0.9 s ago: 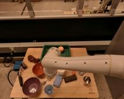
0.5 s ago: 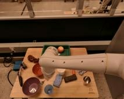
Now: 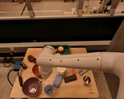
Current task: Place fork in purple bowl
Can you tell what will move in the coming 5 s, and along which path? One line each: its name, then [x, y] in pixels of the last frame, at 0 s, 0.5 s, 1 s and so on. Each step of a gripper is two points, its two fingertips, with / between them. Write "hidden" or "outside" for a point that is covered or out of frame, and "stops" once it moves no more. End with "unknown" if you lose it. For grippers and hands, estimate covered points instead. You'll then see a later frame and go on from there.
metal fork: [43, 80] [40, 80] [39, 80] [37, 80] [36, 80] [34, 81] stops
robot's right gripper: [44, 79]/[43, 78] [42, 79]/[41, 78] [40, 79]/[39, 78] [38, 79]/[37, 78] [36, 79]/[35, 79] [35, 79]/[34, 79] [34, 79]/[33, 79] [34, 79]/[33, 79] [34, 80]/[33, 79] [34, 80]/[33, 79] [36, 80]/[32, 78]

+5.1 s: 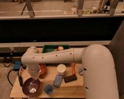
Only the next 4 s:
metal fork: [34, 81] [34, 81] [34, 81] [34, 81] [34, 81] [34, 81] [35, 81] [35, 82] [35, 83]

